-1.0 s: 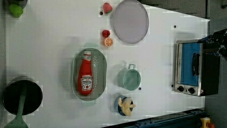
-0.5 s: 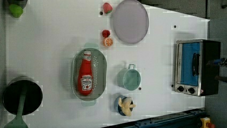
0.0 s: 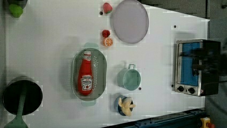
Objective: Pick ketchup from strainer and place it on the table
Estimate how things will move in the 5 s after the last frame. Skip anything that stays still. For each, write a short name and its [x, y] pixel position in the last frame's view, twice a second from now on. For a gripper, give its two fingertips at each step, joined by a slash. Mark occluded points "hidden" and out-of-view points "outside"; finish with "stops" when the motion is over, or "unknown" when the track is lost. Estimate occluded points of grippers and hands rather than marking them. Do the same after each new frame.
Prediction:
red ketchup bottle: [85, 75] [85, 75] [85, 75] [85, 75] [85, 75] [87, 74] [91, 71] [101, 60] [127, 45] [164, 33] [180, 41]
black robot gripper: [179, 54]/[192, 67] [121, 73]/[134, 79] [96, 85]/[107, 89] [84, 88]/[95, 89] [81, 88]/[92, 88] [81, 87]/[91, 87] [86, 85]/[94, 85] [93, 75]/[103, 76] [118, 56]/[129, 61] [156, 40]/[167, 49] [174, 46]/[184, 53]

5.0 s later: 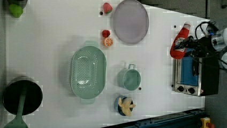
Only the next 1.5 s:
red ketchup bottle: [180, 42] [163, 51] [150, 60] [147, 62]
black robot gripper: [175, 47]/[184, 54] [159, 56]/[167, 62] [147, 62]/[155, 67] [166, 50]/[177, 58]

